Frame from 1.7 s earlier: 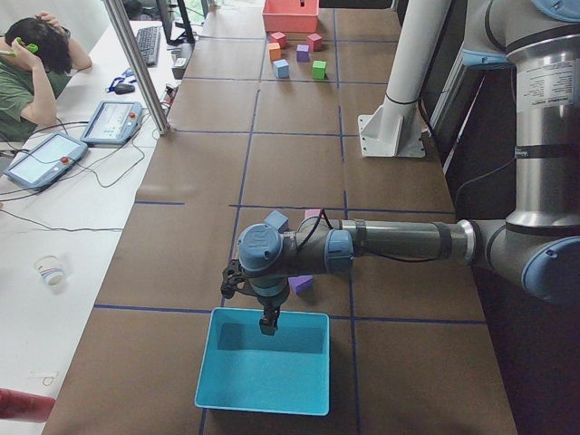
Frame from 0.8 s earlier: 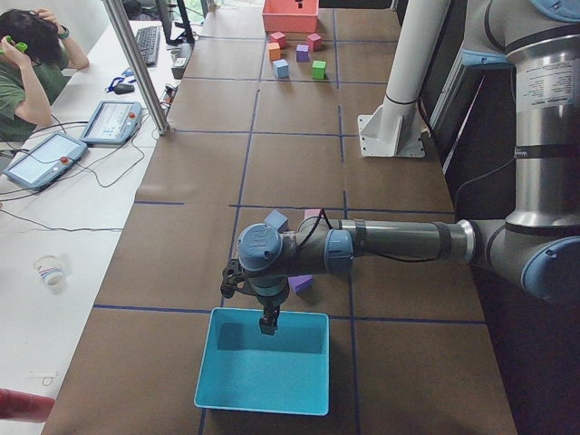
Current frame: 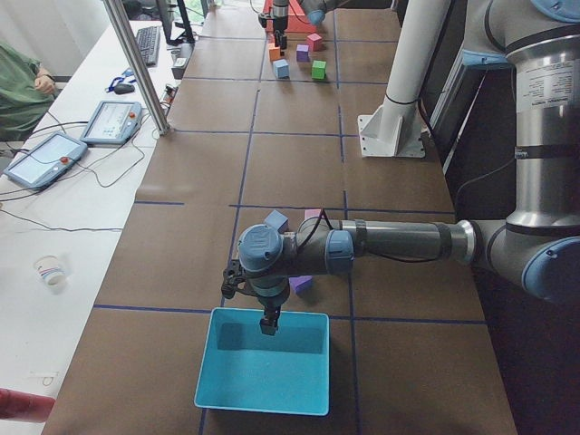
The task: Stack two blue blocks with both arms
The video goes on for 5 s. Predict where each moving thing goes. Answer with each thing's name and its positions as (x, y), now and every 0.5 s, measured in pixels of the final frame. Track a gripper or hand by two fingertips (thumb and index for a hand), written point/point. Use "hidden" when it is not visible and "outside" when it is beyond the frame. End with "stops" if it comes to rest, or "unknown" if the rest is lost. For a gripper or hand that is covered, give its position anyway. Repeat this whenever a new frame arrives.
light blue block: (281, 69) (281, 69) (281, 69) (279, 70) (278, 74) (275, 101) (272, 125) stops
left gripper: (268, 334)/(271, 327) (268, 334)/(271, 327) (268, 334)/(271, 327) (268, 334)/(271, 327) (268, 334)/(271, 327) (268, 334)/(271, 327) (268, 334)/(271, 327) (267, 334)/(270, 326) (266, 333)/(269, 326) (256, 325)/(260, 318) (242, 314)/(246, 306)
right gripper: (283, 49)/(280, 45) (285, 61)/(282, 57) (285, 70)/(283, 65) (282, 73)/(280, 68) (279, 78)/(277, 72) (274, 105)/(274, 99) (270, 129)/(271, 122) (269, 129)/(270, 123) (268, 129)/(269, 124) (266, 107)/(268, 101) (264, 69)/(265, 64)
hand on the left: (42, 78)/(36, 82) (40, 92)/(41, 98) (40, 100)/(46, 106) (46, 97)/(52, 100) (51, 94)/(57, 94) outside outside outside outside outside outside

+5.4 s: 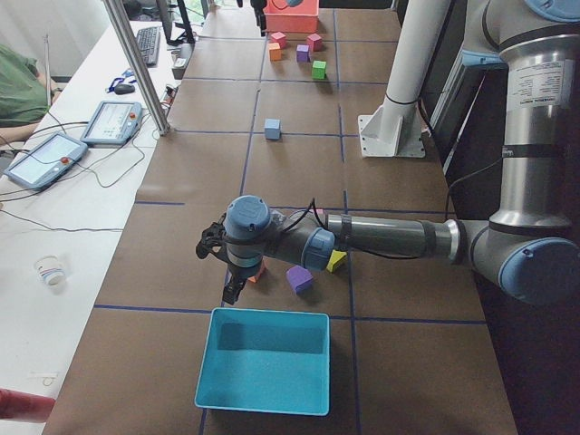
light blue block: (276, 224) (276, 224) (276, 224) (277, 224) (278, 225) (277, 219) (275, 212) (271, 181) (268, 146) (269, 128) (269, 115)
left gripper: (228, 304)/(233, 295) (232, 272)/(237, 266) (236, 241)/(242, 237) (248, 232)/(256, 227) (263, 230)/(274, 223) (267, 224)/(277, 216) (268, 218)/(277, 210) (267, 186)/(274, 178) (266, 150)/(271, 143) (268, 133)/(270, 126) (268, 119)/(269, 113)

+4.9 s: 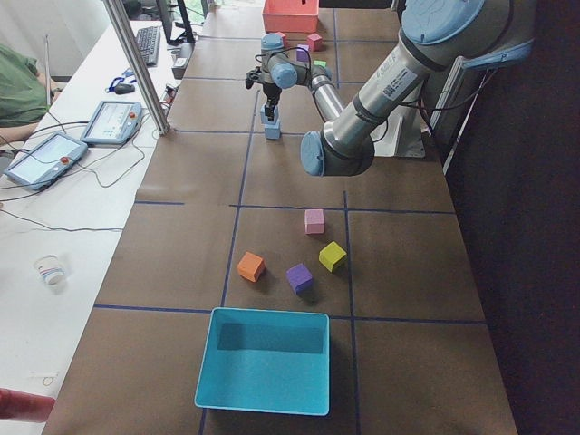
left gripper: (269, 119)/(270, 112) (265, 122)/(266, 115) (261, 125)/(263, 118) (256, 143)/(258, 136) (247, 219)/(250, 212) (246, 270)/(250, 263) (254, 299)/(257, 292) (261, 327)/(264, 320) (264, 329)/(266, 321) stops

